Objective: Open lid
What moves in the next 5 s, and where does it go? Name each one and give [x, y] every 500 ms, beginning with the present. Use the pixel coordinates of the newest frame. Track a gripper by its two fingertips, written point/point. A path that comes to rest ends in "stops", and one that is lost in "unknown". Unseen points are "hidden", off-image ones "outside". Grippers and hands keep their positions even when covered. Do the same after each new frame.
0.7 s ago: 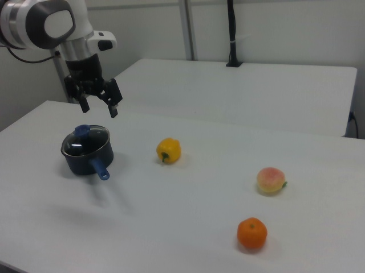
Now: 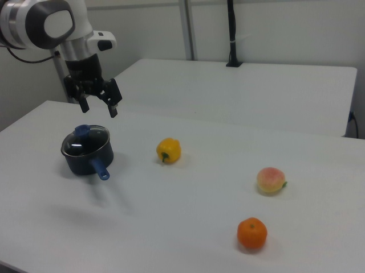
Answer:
glass lid with blue knob: [86, 140] [86, 140] [86, 140] [86, 140] [86, 140] [86, 140] [86, 140] [86, 138] [86, 133] [87, 128] [103, 154]
gripper: [113, 116]/[88, 112] [107, 115]/[81, 111] [94, 110]/[70, 107] [92, 115]/[69, 111] [94, 125]/[71, 123] [93, 131]/[71, 130] [93, 132]/[72, 133] [90, 134]/[76, 134] [90, 127]/[76, 127] [91, 119]/[76, 120] [102, 130]/[83, 131]

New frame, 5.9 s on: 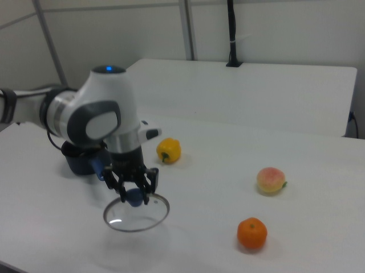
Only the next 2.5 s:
glass lid with blue knob: [136, 212] [145, 219] [154, 227] stops
gripper: [145, 202]/[125, 200] [160, 214]/[141, 212] [162, 220]/[142, 217] [164, 197]/[136, 191] [128, 130]/[106, 121] [104, 116]/[82, 107]

